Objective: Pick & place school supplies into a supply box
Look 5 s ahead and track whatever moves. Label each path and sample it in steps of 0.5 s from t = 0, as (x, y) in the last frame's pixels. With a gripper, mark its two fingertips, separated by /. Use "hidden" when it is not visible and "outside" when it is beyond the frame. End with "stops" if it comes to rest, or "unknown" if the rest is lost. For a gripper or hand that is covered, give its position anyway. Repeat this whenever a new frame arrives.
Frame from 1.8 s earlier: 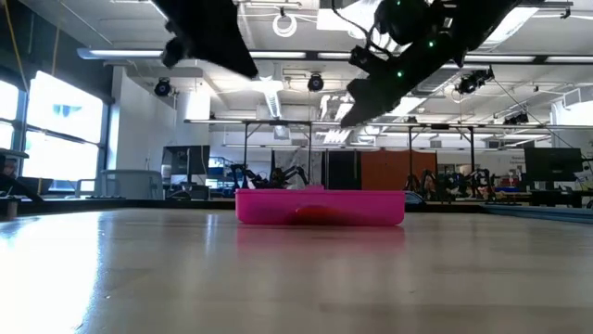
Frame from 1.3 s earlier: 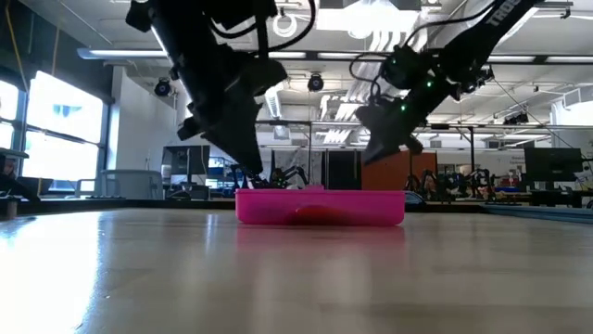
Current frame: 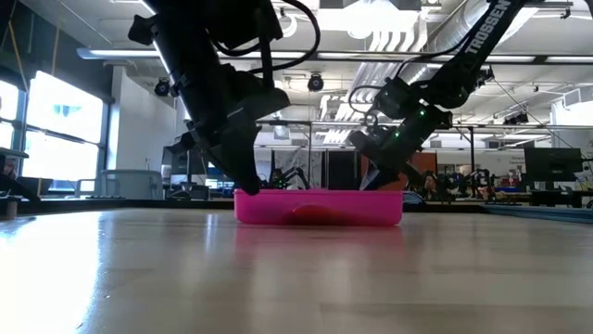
pink plastic supply box: (319, 207) (319, 207) (319, 207) (315, 207) (310, 203) (314, 204) (318, 206) (320, 206) (314, 206) (299, 204) (285, 198)
robot's left gripper: (253, 192)/(253, 192) (253, 191)/(253, 191) (254, 191)/(254, 191) (252, 192)/(253, 192) (246, 194)/(247, 194) (244, 196)/(244, 196) (240, 199)/(240, 199) (242, 197)/(243, 197) (243, 196)/(243, 196) (233, 198)/(233, 198) (228, 205)/(229, 205)
robot's right gripper: (361, 190)/(361, 190) (346, 181)/(346, 181) (366, 189)/(366, 189) (355, 202)/(355, 202) (347, 182)/(347, 182) (328, 176)/(328, 176) (350, 178)/(350, 178) (371, 199)/(371, 199) (379, 211)/(379, 211) (363, 202)/(363, 202) (351, 193)/(351, 193)

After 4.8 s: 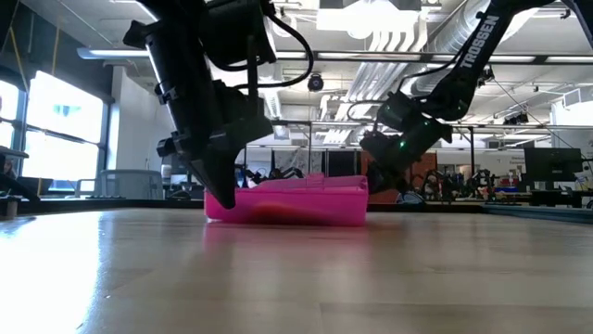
pink plastic supply box: (287, 202) (282, 191) (277, 181) (272, 175) (266, 172) (260, 185) (258, 198) (266, 203) (284, 202) (303, 200) (303, 200)
robot's left gripper: (229, 204)/(230, 204) (226, 207)/(226, 207) (227, 206)/(227, 206) (224, 201)/(224, 201) (195, 109)/(195, 109) (214, 60)/(214, 60) (219, 138)/(219, 139) (205, 191)/(205, 191) (259, 174)/(260, 174) (240, 144)/(240, 144) (159, 19)/(160, 17)
robot's right gripper: (355, 195)/(355, 195) (337, 177)/(337, 177) (326, 169)/(326, 169) (313, 167)/(313, 167) (305, 154)/(305, 154) (304, 135)/(304, 135) (309, 178)/(309, 178) (319, 191)/(319, 191) (373, 156)/(373, 156) (383, 111)/(383, 111) (439, 17)/(439, 17)

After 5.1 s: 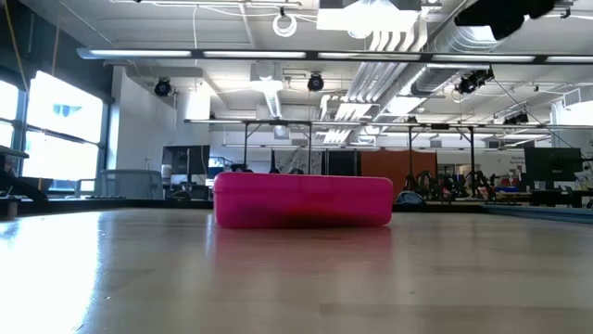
robot's left gripper: (149, 4)/(149, 2) (130, 16)/(130, 16) (135, 19)/(131, 15) (142, 70)/(141, 69) (140, 82)/(138, 80) (143, 88)/(140, 86) stops
robot's right gripper: (453, 21)/(453, 21) (511, 11)/(511, 11) (513, 27)/(513, 27) stops

